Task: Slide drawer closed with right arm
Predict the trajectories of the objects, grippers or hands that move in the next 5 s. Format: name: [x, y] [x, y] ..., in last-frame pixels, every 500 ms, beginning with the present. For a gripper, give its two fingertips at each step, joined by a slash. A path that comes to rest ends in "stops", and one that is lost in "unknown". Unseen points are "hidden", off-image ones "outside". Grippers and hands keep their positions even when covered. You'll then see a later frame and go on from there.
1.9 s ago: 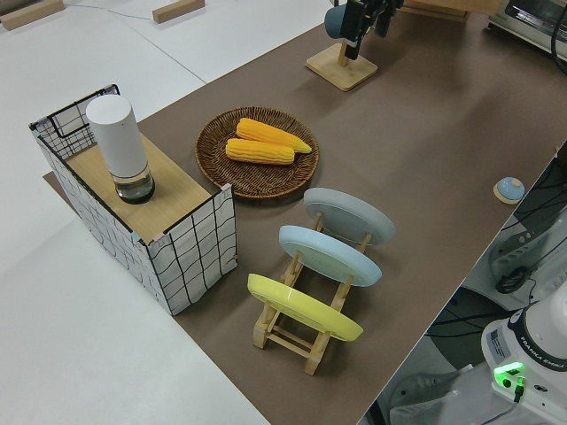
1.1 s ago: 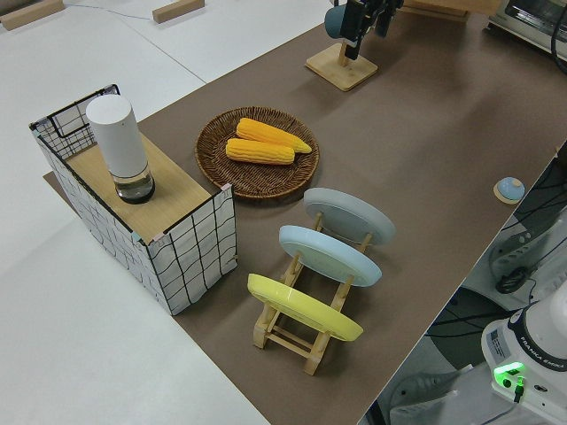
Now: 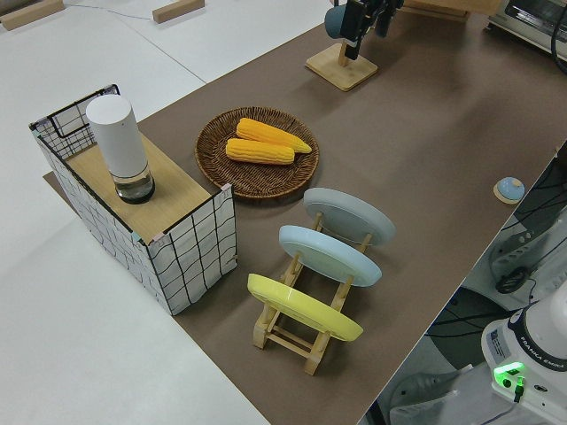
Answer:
right gripper: outside outside outside outside outside [480, 12]/[484, 12] [476, 16]/[479, 16] [470, 21]/[474, 21] [469, 18]/[472, 18] stops

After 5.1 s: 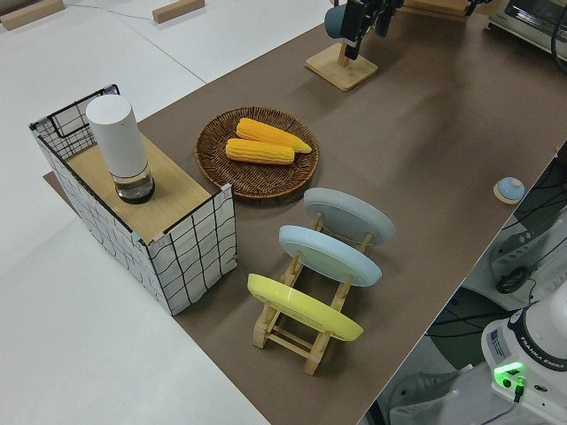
wooden drawer: [459, 4] [463, 3] [468, 2] [471, 1] hidden hidden hidden hidden hidden hidden hidden
right gripper: [465, 15]/[469, 15] [465, 11]/[468, 11] [464, 7]/[468, 7] [464, 4]/[468, 4] outside outside outside outside outside outside outside

